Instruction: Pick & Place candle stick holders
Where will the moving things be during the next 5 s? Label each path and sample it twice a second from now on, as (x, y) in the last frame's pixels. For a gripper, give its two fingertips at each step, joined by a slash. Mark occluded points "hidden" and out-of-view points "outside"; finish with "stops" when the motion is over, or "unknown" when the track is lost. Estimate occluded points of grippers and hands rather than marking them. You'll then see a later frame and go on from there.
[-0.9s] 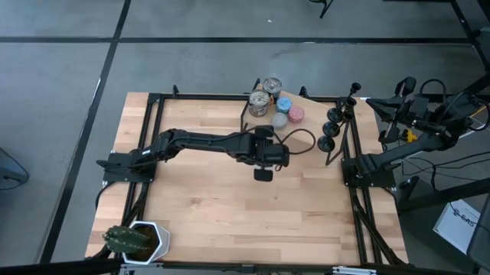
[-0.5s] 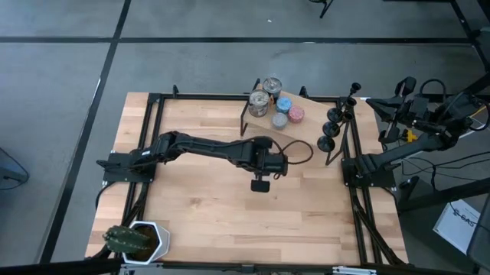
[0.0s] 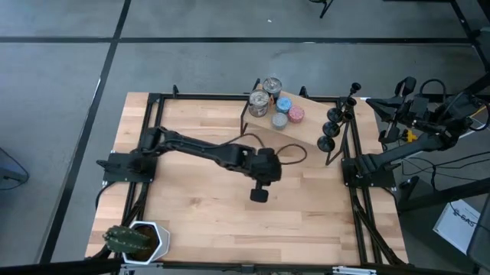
robot's left gripper: (275, 181)/(275, 181) (249, 172)/(249, 172) (218, 159)/(218, 159) (206, 157)/(205, 158) (203, 158)/(203, 158) (198, 155)/(198, 155) (195, 158)/(195, 158) stops

